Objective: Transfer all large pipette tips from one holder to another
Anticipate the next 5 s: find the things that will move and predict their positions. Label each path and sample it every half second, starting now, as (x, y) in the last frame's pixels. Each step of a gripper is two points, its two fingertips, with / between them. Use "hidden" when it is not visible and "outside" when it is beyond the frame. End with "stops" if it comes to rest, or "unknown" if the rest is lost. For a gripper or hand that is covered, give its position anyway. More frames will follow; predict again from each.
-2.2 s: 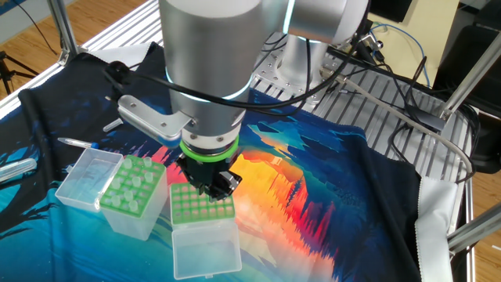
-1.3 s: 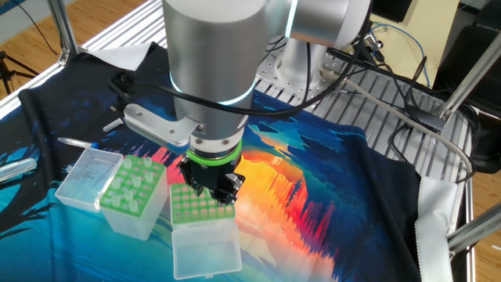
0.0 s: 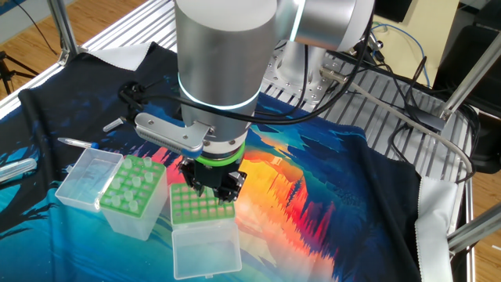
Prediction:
clear large pipette tip: (211, 205) (211, 205) (211, 205) (211, 205) (211, 205) (211, 205) (209, 203) (207, 196) (207, 180) (207, 165) (189, 150)
black robot gripper: (199, 195)/(220, 202) (202, 195)/(217, 200) (202, 193)/(216, 198) (203, 193)/(217, 197) (203, 193)/(217, 197) (205, 193)/(214, 197) (202, 191)/(212, 194) (201, 182)/(211, 186) (202, 163)/(211, 167) (201, 147)/(212, 151) (184, 128)/(195, 132)

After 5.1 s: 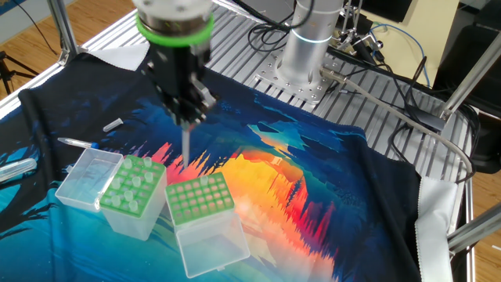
clear large pipette tip: (186, 146) (160, 144) (139, 147) (121, 152) (116, 155) (117, 159) (121, 164) (123, 170) (124, 176) (131, 202) (131, 202)
black robot gripper: (181, 125)/(192, 128) (152, 122)/(164, 127) (130, 125)/(141, 130) (112, 130)/(123, 134) (106, 134)/(117, 138) (106, 139)/(118, 143) (111, 144)/(121, 148) (113, 151)/(124, 154) (116, 157)/(126, 160) (120, 164)/(132, 167) (134, 164)/(145, 168)

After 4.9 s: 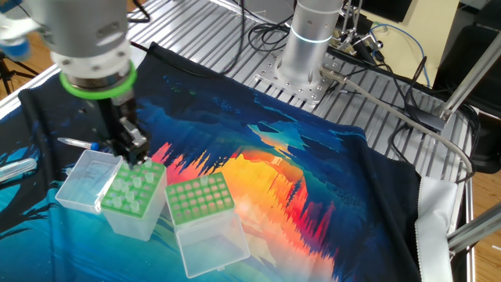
black robot gripper: (129, 165)/(140, 168) (156, 161)/(166, 164) (178, 162)/(187, 166) (193, 165)/(201, 170) (204, 172)/(212, 177) (205, 174)/(213, 180) (206, 177)/(214, 183) (207, 180)/(214, 186) (205, 180)/(214, 186) (203, 180)/(212, 186) (202, 177)/(209, 181)

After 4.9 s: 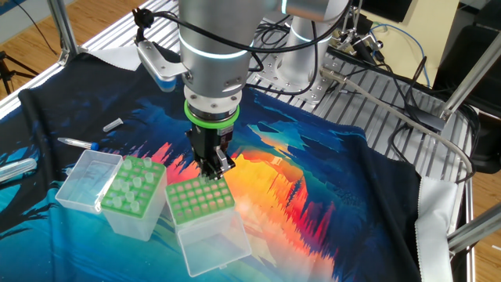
clear large pipette tip: (205, 195) (205, 190) (206, 181) (203, 172) (203, 164) (201, 158) (199, 153) (188, 148) (160, 144) (138, 143) (124, 142)
black robot gripper: (202, 178)/(209, 183) (201, 173)/(209, 177) (202, 164)/(210, 168) (200, 155)/(209, 159) (199, 146)/(208, 151) (197, 139)/(207, 144) (194, 135)/(204, 139) (183, 130)/(193, 134) (154, 125)/(164, 130) (130, 124)/(141, 128) (116, 123)/(127, 128)

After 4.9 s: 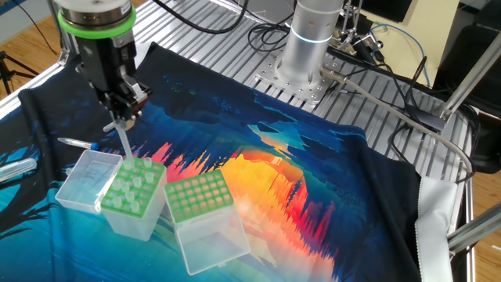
clear large pipette tip: (125, 142) (121, 143) (123, 148) (123, 150) (122, 148) (122, 148) (123, 146) (128, 149) (131, 153) (132, 157) (133, 162)
black robot gripper: (117, 123)/(128, 128) (112, 125)/(124, 129) (115, 130)/(126, 134) (115, 132)/(126, 136) (114, 131)/(125, 135) (114, 131)/(125, 135) (116, 130)/(127, 133) (121, 132)/(132, 136) (124, 137)/(135, 140) (125, 141)/(136, 145) (126, 144)/(137, 148)

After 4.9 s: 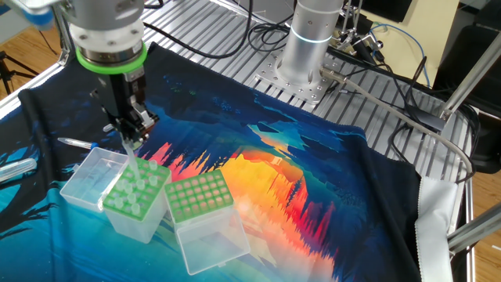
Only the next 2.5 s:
clear large pipette tip: (132, 159) (136, 173) (139, 187) stops
black robot gripper: (125, 143)/(136, 147) (129, 147)/(140, 150) (133, 150)/(144, 154) (148, 161)/(159, 165) (160, 175)/(172, 180) (163, 178)/(176, 184)

